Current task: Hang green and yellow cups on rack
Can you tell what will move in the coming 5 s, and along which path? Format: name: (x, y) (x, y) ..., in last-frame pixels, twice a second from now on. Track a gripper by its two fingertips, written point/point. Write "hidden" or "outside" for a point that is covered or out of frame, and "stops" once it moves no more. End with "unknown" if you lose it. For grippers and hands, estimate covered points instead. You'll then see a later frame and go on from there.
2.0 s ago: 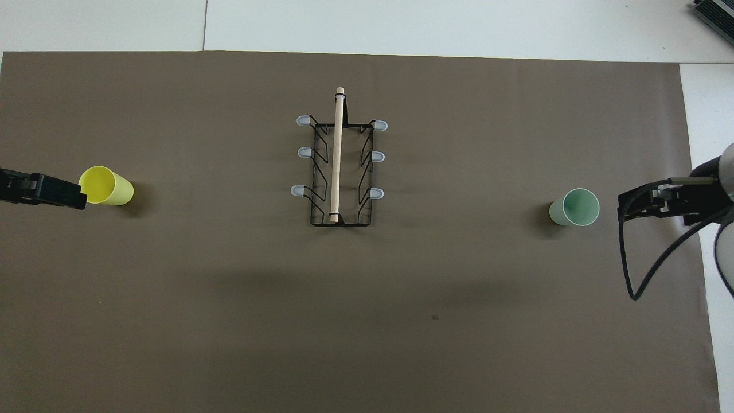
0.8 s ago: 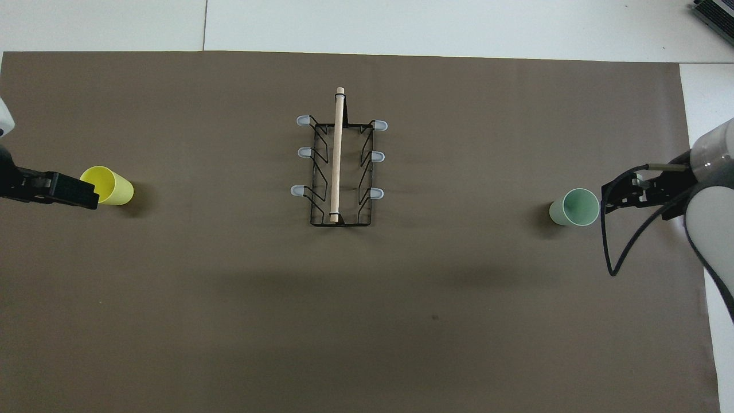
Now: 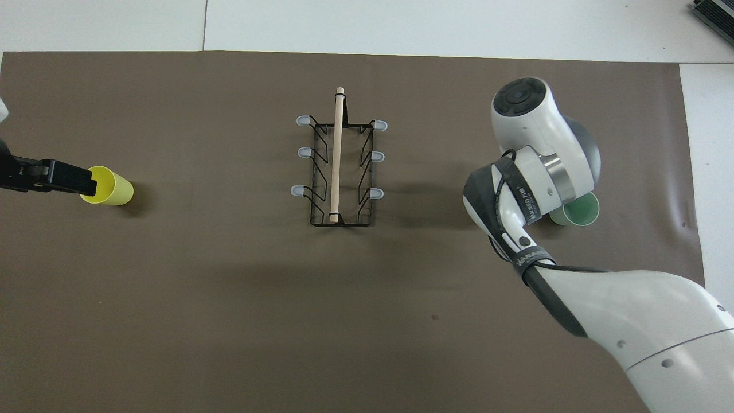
green cup: (575, 208) (575, 208) (575, 208) (575, 208) (578, 207) (577, 205) (577, 203) (555, 211) (543, 206) (541, 205) hidden
robot's left gripper: (87, 187)/(23, 184) (56, 147)/outside (43, 108)/outside (46, 110)/(5, 140) (57, 123)/(40, 165) (56, 138)/(54, 179) (59, 165)/(70, 204) (64, 168)/(81, 203) (82, 177)/(100, 210) (101, 175)/(120, 207) (109, 169)/(131, 200)
robot's right gripper: (558, 179)/(524, 206) (558, 190)/(553, 229) (554, 191)/(560, 230) (563, 183)/(573, 222) (568, 193)/(579, 231) (576, 197)/(584, 224) (574, 190)/(578, 219) (553, 192)/(551, 223) (538, 188)/(532, 220) (532, 172)/(519, 203) (521, 157)/(502, 188)

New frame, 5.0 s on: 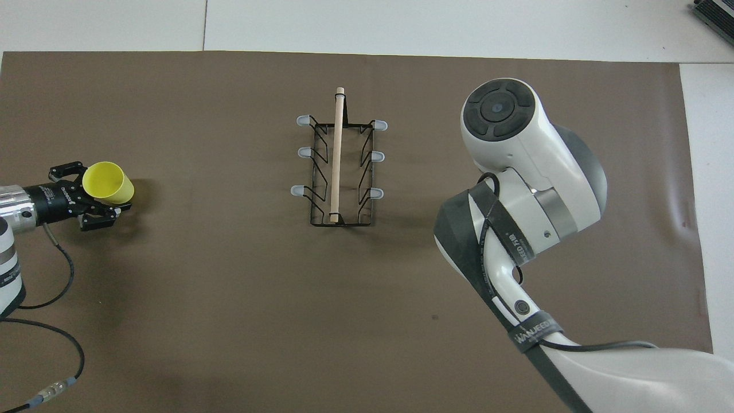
yellow cup: (108, 184) (117, 177) (119, 171) (95, 134) (77, 118) (67, 116) (60, 109) (67, 108) (101, 103) (147, 102) (191, 112)
green cup: hidden (493, 153) (468, 141) (468, 135) (460, 140) (428, 162) (395, 174) (382, 178) (373, 184) stops
robot's left gripper: (109, 169)/(130, 200) (118, 167)/(138, 196) (120, 153)/(136, 175) (96, 121)/(113, 147) (67, 101)/(86, 130) (57, 97)/(73, 127) (51, 92)/(66, 123) (63, 85)/(72, 117) (102, 76)/(99, 109) (143, 74)/(131, 104) (187, 84)/(166, 108)
robot's right gripper: (521, 157)/(502, 188) (505, 139)/(481, 168) (474, 127)/(448, 154) (465, 104)/(443, 127) (461, 124)/(440, 147) (415, 154)/(393, 177) (397, 156)/(375, 183) (381, 163)/(359, 191) (372, 168)/(352, 196) (371, 168)/(351, 196) (377, 169)/(357, 195)

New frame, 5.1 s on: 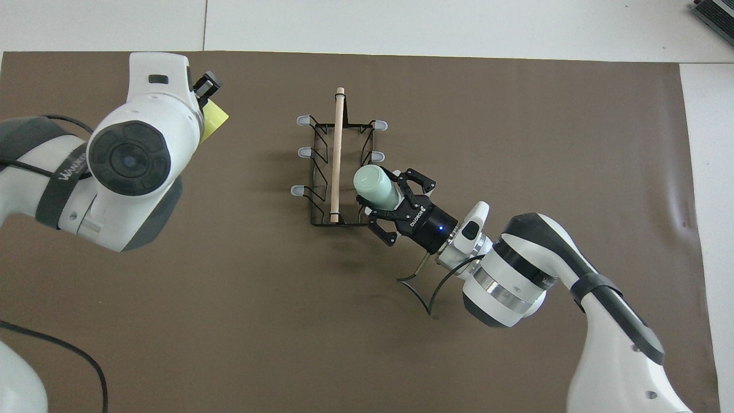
yellow cup: (203, 116) (250, 148) (259, 164) (274, 178) (287, 186) (295, 187) (304, 190) stops
robot's left gripper: (204, 91)/(181, 113) (249, 124)/(224, 145) (270, 144)/(246, 166) (282, 159)/(259, 180) (292, 165)/(268, 186) (301, 167)/(279, 188) (312, 158)/(280, 190) (304, 148)/(269, 180) (280, 130)/(234, 151) (237, 127)/(183, 134) (157, 161)/(101, 154)
robot's right gripper: (379, 170)/(359, 196) (392, 165)/(364, 200) (421, 149)/(387, 184) (471, 135)/(438, 174) (534, 118)/(507, 164) (565, 122)/(549, 173) (602, 124)/(585, 175) (617, 128)/(587, 175) (632, 147)/(584, 182) (676, 169)/(614, 193) (693, 199)/(627, 208)

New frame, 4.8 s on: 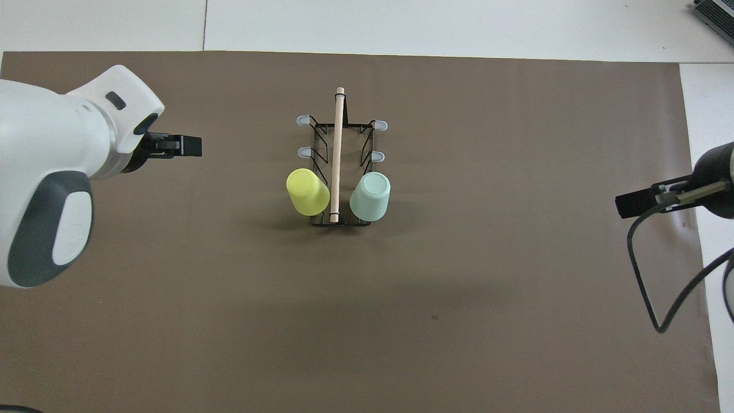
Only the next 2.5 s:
robot's left gripper: (193, 145)/(137, 145) (120, 169)/(61, 158) (64, 175)/(0, 162) (86, 184)/(23, 173) (90, 193)/(28, 183) (98, 199)/(37, 189)
robot's right gripper: (690, 188)/(624, 204) (695, 208)/(630, 214) (693, 211)/(629, 216) (714, 221)/(650, 218) (706, 224)/(643, 221) (700, 223)/(636, 221)

